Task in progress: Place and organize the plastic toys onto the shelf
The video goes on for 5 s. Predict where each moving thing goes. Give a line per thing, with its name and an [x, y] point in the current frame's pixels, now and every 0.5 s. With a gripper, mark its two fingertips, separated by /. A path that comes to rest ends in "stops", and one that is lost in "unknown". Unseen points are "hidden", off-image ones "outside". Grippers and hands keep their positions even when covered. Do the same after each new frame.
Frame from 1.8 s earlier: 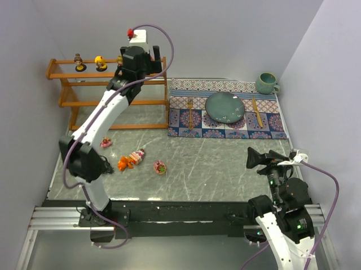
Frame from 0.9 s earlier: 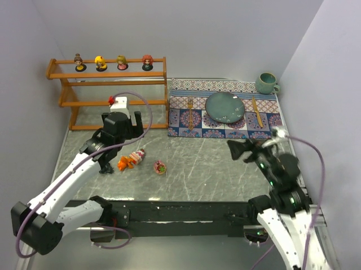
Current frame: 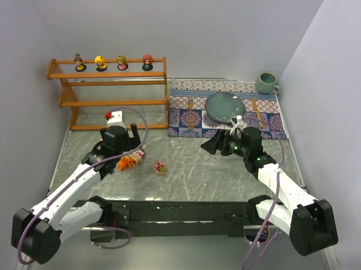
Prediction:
round pink strawberry tart toy: [160, 167] [160, 167] [160, 167] hidden hidden hidden hidden hidden [147, 124] [151, 121] [139, 117]
robot's left gripper: [119, 140]/[138, 137] [137, 148]/[157, 146] [152, 165]/[170, 159] [154, 171]/[166, 164] [157, 170]/[165, 165] [158, 169]/[163, 167] [152, 157]/[156, 155] [139, 141]/[142, 140] [140, 126]/[144, 126] [149, 122]/[152, 122] [137, 118]/[140, 118]
robot's right gripper: [201, 145]/[213, 146] [200, 152]/[213, 151] [204, 158]/[218, 158] [204, 163]/[218, 162] [203, 167]/[217, 165] [203, 167]/[217, 165] [204, 166]/[218, 164] [203, 163]/[218, 163] [204, 162]/[219, 161] stops

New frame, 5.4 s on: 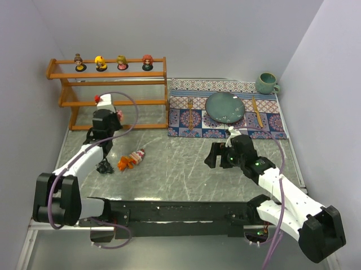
round pink strawberry tart toy: [118, 116] [107, 124] [109, 125] [109, 120] stops
robot's left gripper: [115, 117]/[118, 117] [104, 124]/[106, 124] [106, 125]/[108, 125] [105, 121]/[107, 120] [104, 120]/[108, 120] [103, 118]/[109, 118] [100, 120]/[109, 119] [104, 127]/[107, 126] [105, 128]/[107, 127] [105, 126]/[107, 126] [104, 125]/[106, 124]

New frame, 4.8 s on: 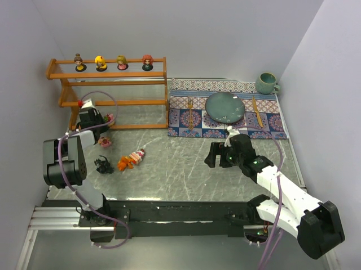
pink layered cake slice toy: [137, 156] [137, 156] [137, 156] [137, 156] [137, 156] [137, 156] [137, 156] [139, 156] [143, 155] [146, 154] [147, 154]
robot's left gripper: [104, 126]/[106, 125] [104, 124]/[106, 123] [104, 124]/[106, 123] [99, 125]/[106, 122] [121, 144]/[137, 140] [130, 151]/[147, 152] [130, 154]/[144, 158] [134, 155]/[140, 156] [147, 152]/[157, 154] [139, 147]/[155, 151] [139, 148]/[152, 153]
robot's right gripper: [205, 161]/[221, 159] [205, 161]/[221, 159] [206, 161]/[222, 159] [205, 161]/[220, 159] [200, 160]/[214, 159] [199, 162]/[213, 161] [199, 163]/[213, 161] [199, 163]/[213, 162] [198, 163]/[213, 162] stops

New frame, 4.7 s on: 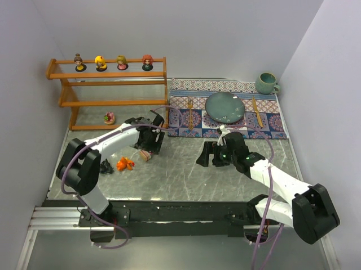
pink layered cake slice toy: [147, 154] [147, 154] [155, 153] [169, 154] [178, 156] [180, 155] [186, 151] [192, 147] [193, 148] [192, 147] [184, 144]
robot's left gripper: [139, 148]/[154, 153] [139, 151]/[152, 156] [144, 154]/[153, 158] [167, 151]/[173, 156] [178, 155]/[180, 162] [180, 155]/[181, 162] [173, 142]/[181, 155] [176, 137]/[188, 154] [181, 142]/[190, 158] [188, 147]/[191, 151] [180, 144]/[185, 150]
robot's right gripper: [197, 161]/[211, 161] [195, 161]/[210, 160] [192, 160]/[206, 158] [185, 155]/[195, 149] [181, 154]/[186, 144] [181, 156]/[183, 151] [187, 148]/[191, 145] [190, 141]/[196, 141] [191, 145]/[197, 145] [190, 145]/[196, 145] [185, 140]/[197, 139]

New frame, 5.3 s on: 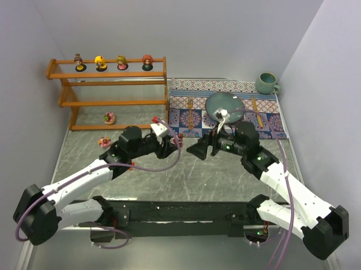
pink layered cake slice toy: [177, 141] [178, 144] [181, 145] [182, 145] [184, 141] [188, 140] hidden hidden hidden hidden hidden
robot's left gripper: [175, 140]/[179, 146] [177, 144]/[179, 151] [181, 144]/[183, 151] [182, 145]/[183, 152] [174, 130]/[183, 143] [176, 120]/[192, 127] [184, 130]/[197, 136] [188, 134]/[193, 137] [175, 137]/[181, 138] [139, 124]/[144, 124] [124, 115]/[129, 115]
robot's right gripper: [187, 148]/[198, 140] [184, 159]/[189, 146] [181, 157]/[183, 144] [181, 156]/[181, 147] [183, 150]/[185, 143] [185, 147]/[191, 141] [186, 147]/[192, 141] [186, 150]/[192, 144] [184, 153]/[195, 143] [190, 156]/[202, 145] [191, 156]/[203, 146]

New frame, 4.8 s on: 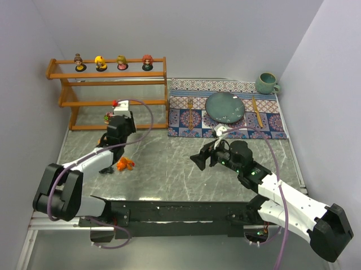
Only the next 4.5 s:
robot's left gripper: [127, 118]/[133, 118] [123, 117]/[128, 117] [124, 116]/[129, 117] [123, 113]/[128, 113] [123, 111]/[128, 112] [125, 112]/[129, 112] [122, 112]/[132, 113] [119, 110]/[134, 112] [110, 112]/[128, 112] [92, 138]/[109, 127]

